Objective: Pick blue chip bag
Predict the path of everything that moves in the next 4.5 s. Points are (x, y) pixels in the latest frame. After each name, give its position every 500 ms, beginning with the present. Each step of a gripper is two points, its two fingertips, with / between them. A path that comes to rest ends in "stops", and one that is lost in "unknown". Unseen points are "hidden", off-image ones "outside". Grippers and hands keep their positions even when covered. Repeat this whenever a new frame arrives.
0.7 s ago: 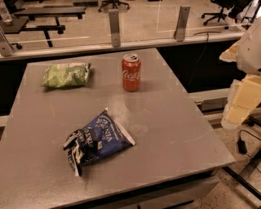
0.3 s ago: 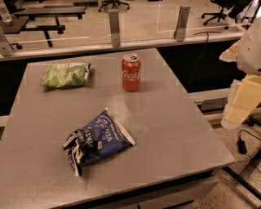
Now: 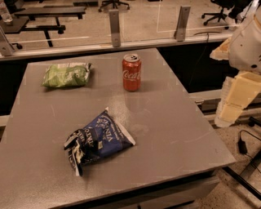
blue chip bag: (97, 141) (97, 141) (97, 141) (97, 141) (97, 141) (97, 142) (97, 146) (95, 122) (94, 99) (93, 84)
robot gripper: (221, 124)/(211, 56) (183, 126)/(168, 55) (152, 138)/(130, 66) (125, 154)/(95, 85) (117, 159)/(83, 97) (117, 158)/(86, 109) (110, 154)/(95, 129) (110, 130)/(95, 106) (110, 107)/(96, 82) (109, 91)/(96, 67)

